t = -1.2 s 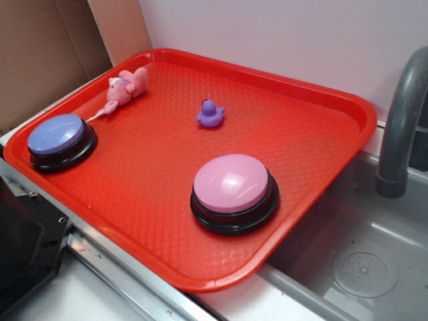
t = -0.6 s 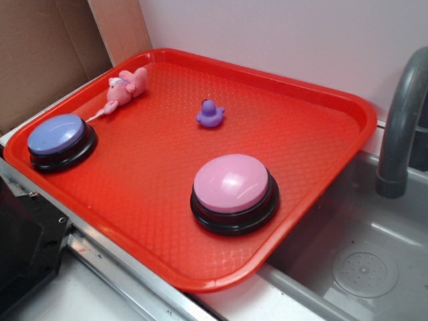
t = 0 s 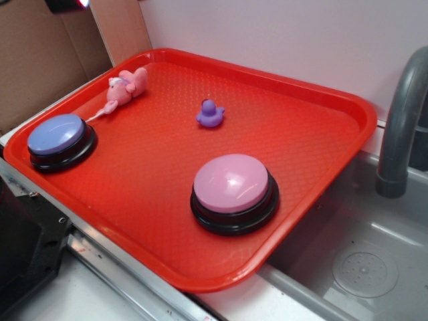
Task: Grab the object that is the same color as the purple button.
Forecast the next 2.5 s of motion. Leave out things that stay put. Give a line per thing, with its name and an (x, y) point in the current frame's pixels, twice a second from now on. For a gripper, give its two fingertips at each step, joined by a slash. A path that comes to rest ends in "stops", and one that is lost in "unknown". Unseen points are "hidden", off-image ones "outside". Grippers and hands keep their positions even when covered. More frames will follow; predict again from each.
robot's right gripper: (91, 17)/(155, 4) (127, 69)/(184, 56) (164, 102)/(214, 89) (189, 126)/(237, 113) (199, 121)/(232, 113) (193, 120)/(222, 116)

